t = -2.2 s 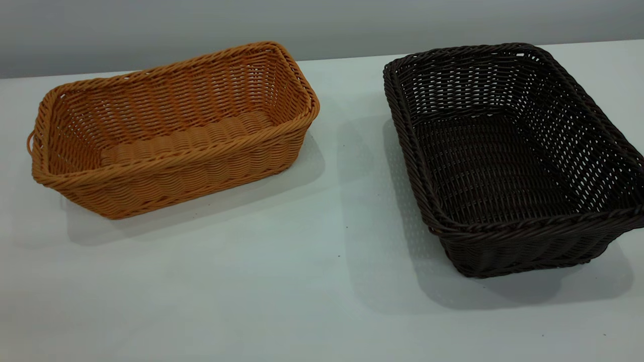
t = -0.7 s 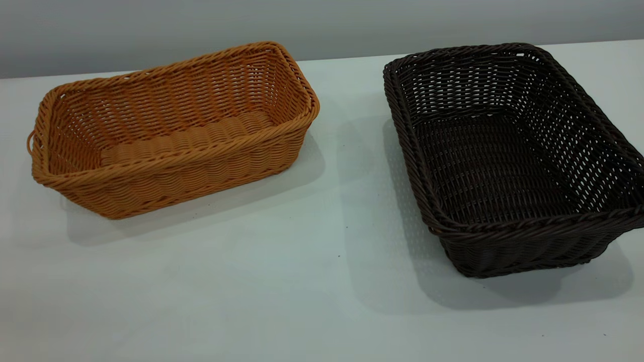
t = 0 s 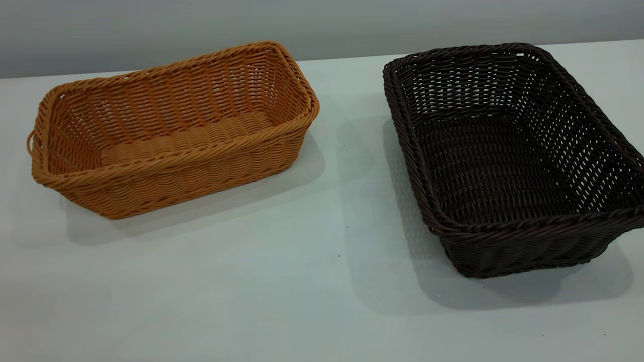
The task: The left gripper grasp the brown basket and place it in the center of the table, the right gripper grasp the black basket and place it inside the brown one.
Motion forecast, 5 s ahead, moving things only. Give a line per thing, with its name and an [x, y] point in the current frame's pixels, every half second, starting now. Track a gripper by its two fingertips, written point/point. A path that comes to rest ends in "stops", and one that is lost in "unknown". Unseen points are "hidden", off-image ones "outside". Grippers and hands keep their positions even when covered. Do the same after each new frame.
brown wicker basket: [177, 131] [177, 131] [177, 131] [177, 131] [177, 131] [177, 131] [175, 133] [204, 144] [231, 154] [245, 162] [257, 169]
black wicker basket: [514, 159] [514, 159] [514, 159] [514, 159] [514, 159] [514, 159] [514, 159] [514, 159] [518, 159] [524, 158] [528, 158]
robot's left gripper: outside outside outside outside/[44, 11] [111, 120]/[133, 157] [152, 153]/[170, 189] [178, 174]/[183, 189] [191, 198]/[191, 206] [211, 238]/[208, 246] [229, 245]/[227, 254] [240, 241]/[238, 249]

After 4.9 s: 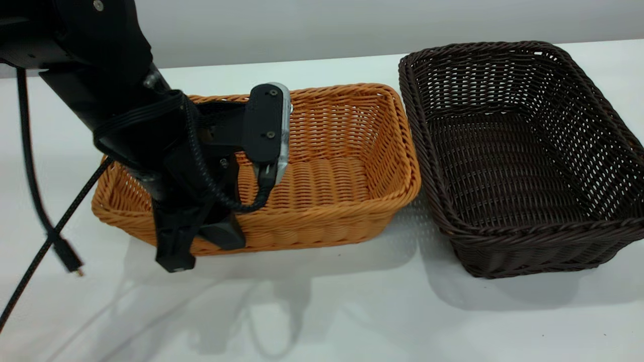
robot's left gripper: [238, 241]/[237, 249] [239, 244]/[237, 257] [242, 207]/[241, 249] [247, 122]/[250, 171] [240, 2]/[265, 50] outside outside outside/[263, 11] outside/[262, 11] outside/[257, 28] [221, 15]/[247, 57]
robot's right gripper: outside outside outside outside outside outside outside [590, 200]/[618, 257] [555, 196]/[582, 246] [540, 220]/[566, 264] [537, 248]/[551, 273]

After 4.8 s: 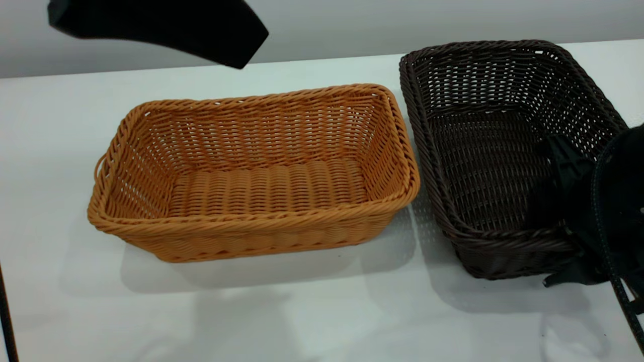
brown wicker basket: [255, 173] [255, 173] [255, 173] [250, 175] [245, 177] [245, 177] [245, 177] [245, 177] [245, 177] [245, 177] [244, 182]
black wicker basket: [527, 158] [537, 151] [547, 132] [520, 98] [493, 42] [420, 19] [330, 79] [233, 86] [222, 93] [210, 115] [218, 127]
robot's left gripper: [223, 6]/[251, 48] [219, 21]/[245, 63] outside outside outside outside outside outside outside outside outside
robot's right gripper: [532, 241]/[553, 275] [544, 236]/[559, 261] [573, 193]/[590, 217] [588, 163]/[612, 183] [586, 80]/[612, 93] [546, 25]/[572, 34] [464, 87]/[489, 91] [386, 82]/[409, 84] [368, 85]/[390, 87] [353, 114]/[374, 117] [359, 147]/[379, 148]

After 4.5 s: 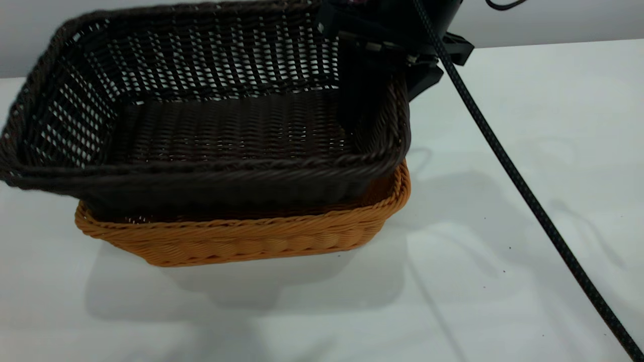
brown wicker basket: [245, 177] [244, 182] [243, 188] [242, 193] [249, 195] [259, 197] [278, 194] [272, 198] stops
black wicker basket: [209, 116] [218, 128] [227, 140] [235, 152] [243, 155] [254, 156] [275, 151] [269, 158] [265, 161] stops
robot's right gripper: [353, 116]/[375, 118] [359, 147]/[379, 148] [364, 147]/[382, 148] [369, 149]/[387, 149] [385, 152]/[402, 150] [385, 152]/[402, 150] [382, 136]/[420, 130] [371, 123]/[411, 121] [384, 127]/[423, 121] [400, 69]/[440, 60] outside

